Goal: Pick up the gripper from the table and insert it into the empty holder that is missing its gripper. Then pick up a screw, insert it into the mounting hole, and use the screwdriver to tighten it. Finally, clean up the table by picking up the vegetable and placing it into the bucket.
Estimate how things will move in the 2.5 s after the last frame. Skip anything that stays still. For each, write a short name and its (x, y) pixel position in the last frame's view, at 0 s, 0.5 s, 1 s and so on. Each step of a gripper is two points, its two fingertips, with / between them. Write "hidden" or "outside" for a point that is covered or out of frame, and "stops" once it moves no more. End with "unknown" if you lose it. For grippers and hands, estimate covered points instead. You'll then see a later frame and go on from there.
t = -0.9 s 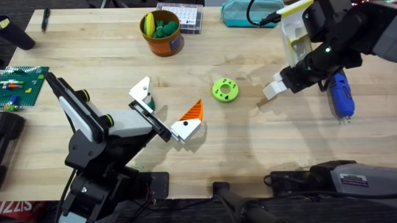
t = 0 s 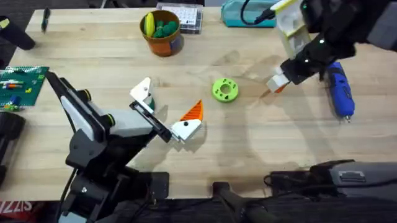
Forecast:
right gripper: (277, 94)/(275, 91) (277, 94)/(275, 91) (276, 93)/(274, 91) (273, 92)/(271, 89) (273, 87)/(271, 83) (268, 71)/(265, 64)

